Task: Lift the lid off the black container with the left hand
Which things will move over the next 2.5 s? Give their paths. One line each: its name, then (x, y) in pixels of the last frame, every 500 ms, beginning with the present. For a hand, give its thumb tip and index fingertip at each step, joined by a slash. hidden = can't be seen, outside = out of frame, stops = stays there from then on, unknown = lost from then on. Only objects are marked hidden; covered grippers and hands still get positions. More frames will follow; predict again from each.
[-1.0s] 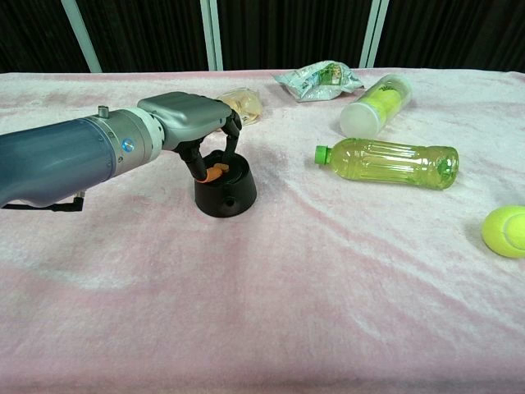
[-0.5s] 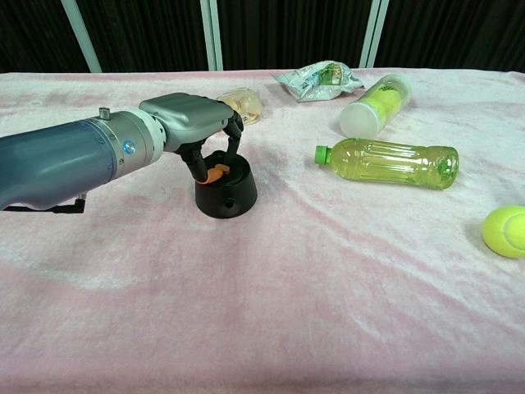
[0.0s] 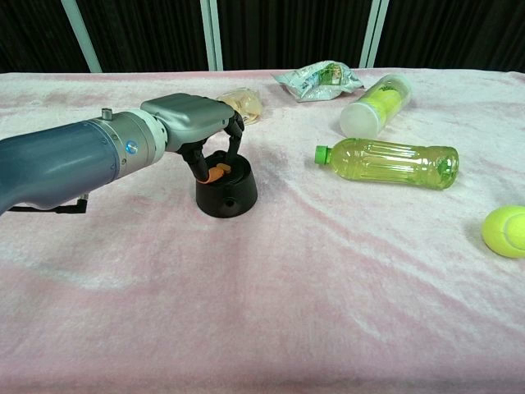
black lid with wooden knob: (225, 172) (224, 171) (231, 130) (132, 135) (139, 176) (141, 190)
robot hand: (222, 172)/(227, 164) (221, 172)/(226, 164) (227, 130)/(232, 121) (128, 135)/(134, 126) (135, 175)/(141, 167) (140, 193)/(169, 156)

